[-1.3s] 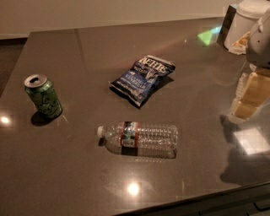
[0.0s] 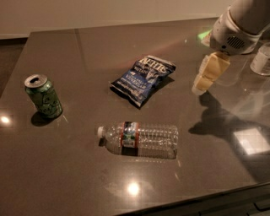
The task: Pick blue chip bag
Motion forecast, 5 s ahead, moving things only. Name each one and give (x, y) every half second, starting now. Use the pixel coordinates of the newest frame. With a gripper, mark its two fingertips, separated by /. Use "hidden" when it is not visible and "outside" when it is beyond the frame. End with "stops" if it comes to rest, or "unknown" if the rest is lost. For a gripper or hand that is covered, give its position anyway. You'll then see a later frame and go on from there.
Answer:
blue chip bag: (142, 80) (142, 80) (142, 80) (142, 80) (142, 80) (142, 80) (142, 80) (142, 80) (143, 76) (144, 61) (145, 46)
robot gripper: (197, 94)/(195, 85) (183, 88)/(182, 79) (169, 82)/(169, 74) (157, 80)/(158, 71) (149, 82)/(152, 72) (148, 81)/(151, 72) (150, 77)/(151, 71) (153, 71)/(153, 68) (155, 62)/(155, 59) (156, 46)/(155, 43) (157, 30)/(155, 27)

